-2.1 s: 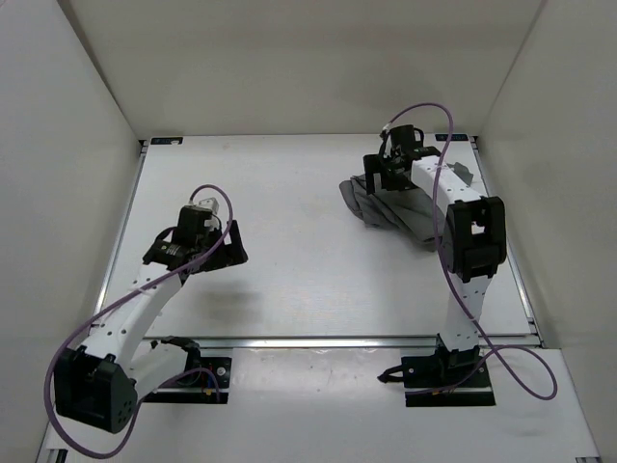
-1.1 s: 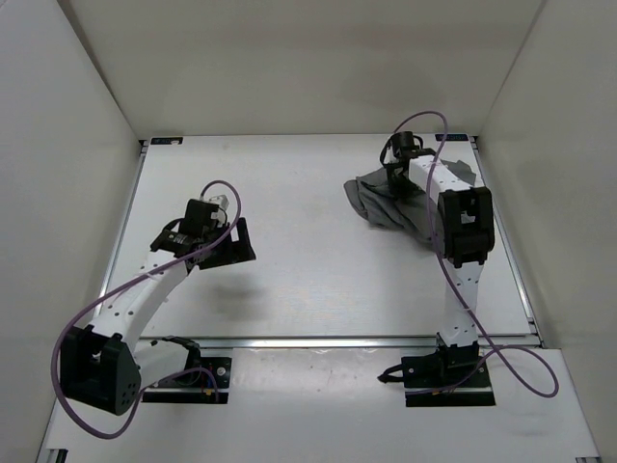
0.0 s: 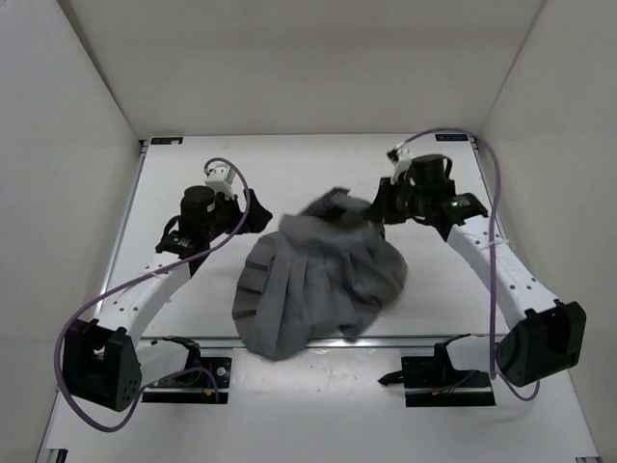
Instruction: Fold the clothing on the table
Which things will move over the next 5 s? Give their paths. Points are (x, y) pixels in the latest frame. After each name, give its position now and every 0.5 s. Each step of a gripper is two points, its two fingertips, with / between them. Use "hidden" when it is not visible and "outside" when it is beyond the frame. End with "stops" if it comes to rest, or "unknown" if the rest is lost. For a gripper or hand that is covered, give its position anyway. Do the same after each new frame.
gray pleated skirt: (317, 277) (330, 293) (332, 291) (330, 241) (327, 175) (324, 225) (322, 261) (322, 261) (321, 262) (318, 262) (314, 260)
robot's left gripper: (244, 214)/(272, 215) (271, 243)/(295, 245) (303, 237)/(318, 240) (303, 210)/(304, 210) (272, 146)/(273, 146) (244, 162)/(245, 162) (230, 200)/(259, 194) (256, 223)/(281, 222) (278, 263)/(278, 263) (266, 261)/(266, 261) (251, 244)/(278, 243)
robot's right gripper: (366, 215)/(366, 215) (372, 236)/(372, 236) (376, 231)/(376, 231) (380, 195)/(380, 195) (389, 157)/(389, 157) (380, 150)/(380, 150) (346, 187)/(371, 191) (393, 218)/(411, 221) (387, 247)/(387, 247) (395, 264)/(395, 264) (401, 251)/(423, 259)

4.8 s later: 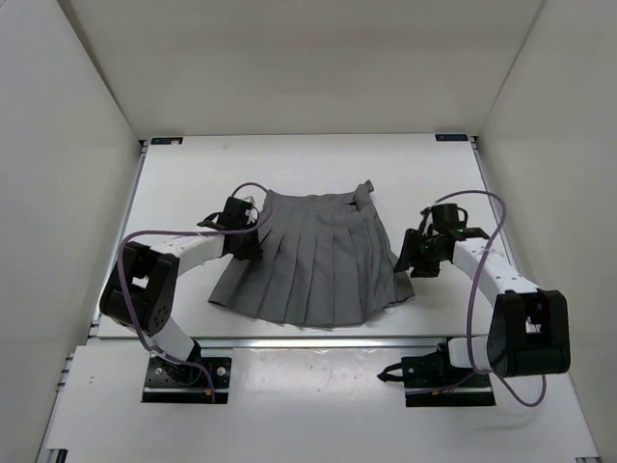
gray pleated skirt: (314, 260) (314, 260) (314, 260) (314, 260) (314, 260) (314, 260) (315, 254) (317, 241) (323, 207) (321, 194) (265, 243)
robot's left gripper: (261, 256)/(264, 255) (236, 234)/(266, 232) (245, 229)/(272, 227) (251, 209)/(277, 208) (258, 192)/(282, 188) (252, 201)/(276, 196) (270, 202)/(270, 202) (268, 194)/(269, 194) (273, 160)/(274, 160) (270, 150)/(271, 151) (235, 191)/(235, 192)
robot's right gripper: (397, 269)/(409, 272) (398, 244)/(421, 254) (387, 221)/(410, 226) (370, 197)/(387, 197) (353, 196)/(365, 196) (354, 195)/(365, 196) (358, 200)/(359, 200) (375, 196)/(376, 196) (379, 154)/(380, 155) (395, 157)/(396, 156) (396, 195)/(396, 195)

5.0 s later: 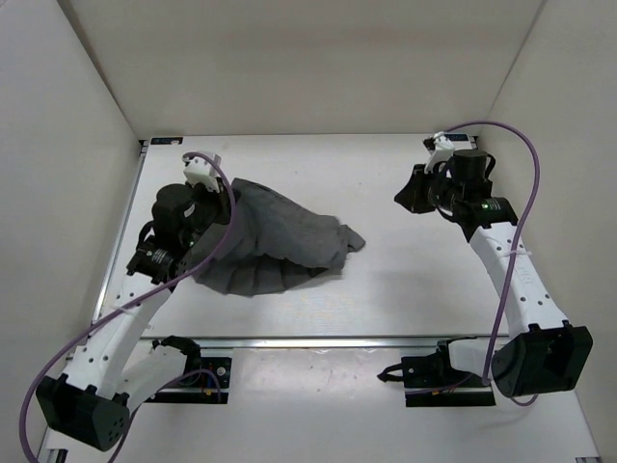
gray pleated skirt: (266, 241) (253, 257) (251, 260) (251, 261) (251, 261) (251, 261) (251, 261) (276, 236) (297, 234) (303, 259) (301, 268)
robot's left gripper: (236, 192)/(237, 192) (239, 212)/(240, 212) (234, 226)/(235, 226) (233, 228)/(233, 228) (234, 227)/(234, 227) (234, 227)/(235, 227) (234, 227)/(235, 227) (237, 209)/(238, 209) (262, 172)/(263, 172) (258, 221)/(259, 221) (250, 206)/(250, 207)
robot's right gripper: (396, 197)/(396, 197) (360, 215)/(374, 216) (313, 192)/(323, 190) (301, 223)/(311, 222) (300, 226)/(312, 225) (305, 224)/(317, 223) (305, 229)/(305, 229) (325, 185)/(325, 185) (378, 141)/(378, 140) (382, 219)/(382, 219) (397, 209)/(397, 209)

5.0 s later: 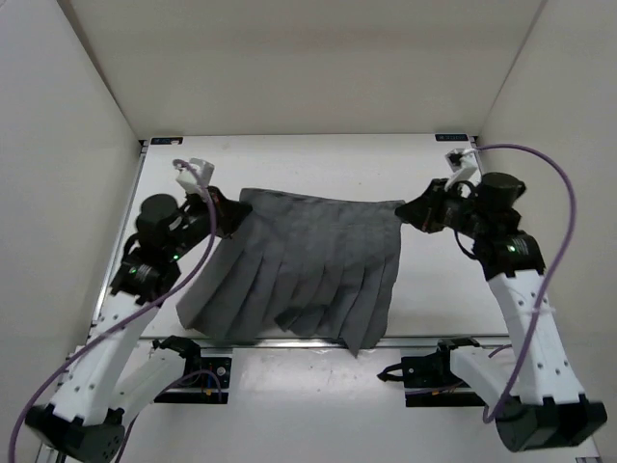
gray pleated skirt: (301, 268) (316, 246) (325, 163) (314, 263) (307, 285) (308, 279) (312, 267) (317, 260) (317, 260) (319, 260) (322, 245)
robot's left gripper: (250, 206)/(250, 207) (269, 190)/(270, 190) (269, 136)/(269, 136) (247, 246)/(248, 246) (248, 265)/(249, 265) (251, 255)/(252, 254) (257, 221)/(258, 220) (265, 200)/(289, 199) (269, 198)/(272, 197) (275, 237)/(275, 237) (278, 241)/(278, 241)
robot's right gripper: (397, 209)/(397, 209) (385, 179)/(386, 179) (404, 130)/(404, 130) (383, 247)/(383, 247) (367, 250)/(367, 250) (366, 253)/(367, 253) (373, 244)/(373, 244) (377, 259)/(380, 260) (382, 239)/(383, 239) (356, 285)/(356, 285) (372, 255)/(372, 255)

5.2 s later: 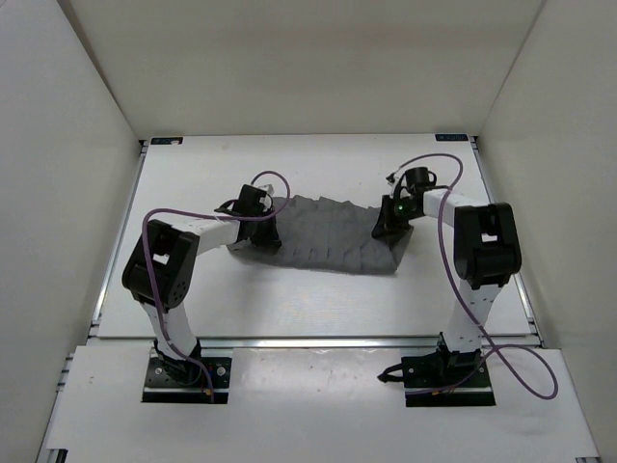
gray pleated skirt: (323, 235) (317, 233) (314, 232) (313, 232) (333, 224) (347, 220) (338, 229) (334, 234) stops
robot's left gripper: (281, 243)/(281, 243) (275, 228)/(286, 227) (252, 238)/(264, 237) (254, 245)/(262, 245) (281, 240)/(283, 240) (330, 242)/(332, 242) (325, 245)/(326, 244) (321, 246)/(323, 246) (289, 230)/(298, 225) (328, 222)/(328, 222) (309, 230)/(309, 230)
robot's right gripper: (374, 234)/(374, 234) (371, 214)/(390, 216) (381, 247)/(407, 250) (380, 242)/(396, 244) (397, 238)/(397, 238) (381, 188)/(381, 188) (337, 232)/(337, 232) (318, 246)/(322, 245) (348, 204)/(356, 203) (348, 241)/(348, 241) (354, 230)/(354, 230)

